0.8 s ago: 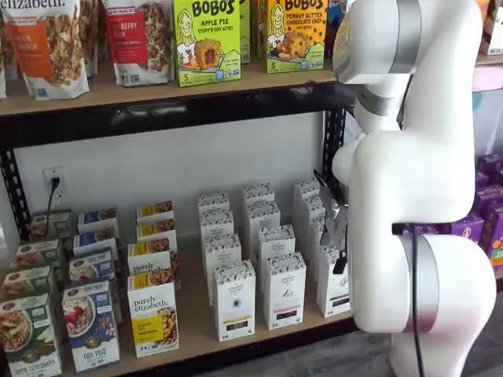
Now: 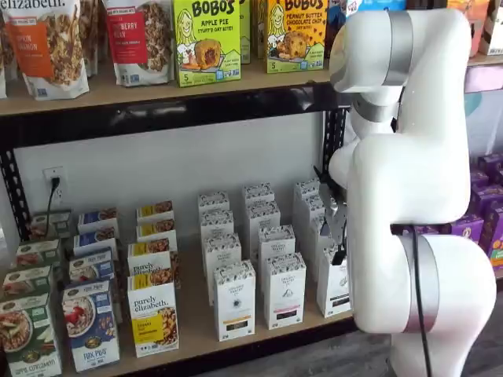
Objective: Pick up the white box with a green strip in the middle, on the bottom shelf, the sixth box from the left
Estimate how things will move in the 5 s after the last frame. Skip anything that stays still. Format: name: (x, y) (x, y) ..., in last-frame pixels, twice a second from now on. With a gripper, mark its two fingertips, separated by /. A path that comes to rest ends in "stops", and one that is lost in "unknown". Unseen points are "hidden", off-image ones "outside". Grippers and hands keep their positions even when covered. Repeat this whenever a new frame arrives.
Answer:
gripper: (335, 263)/(324, 237) (334, 262)/(323, 236) (336, 265)/(325, 240) (342, 269)/(330, 246) (342, 272)/(330, 250) (341, 271)/(331, 252) (341, 271)/(332, 252) (341, 270)/(333, 256) (341, 271)/(334, 256) (342, 276)/(334, 261) (340, 276)/(332, 261)

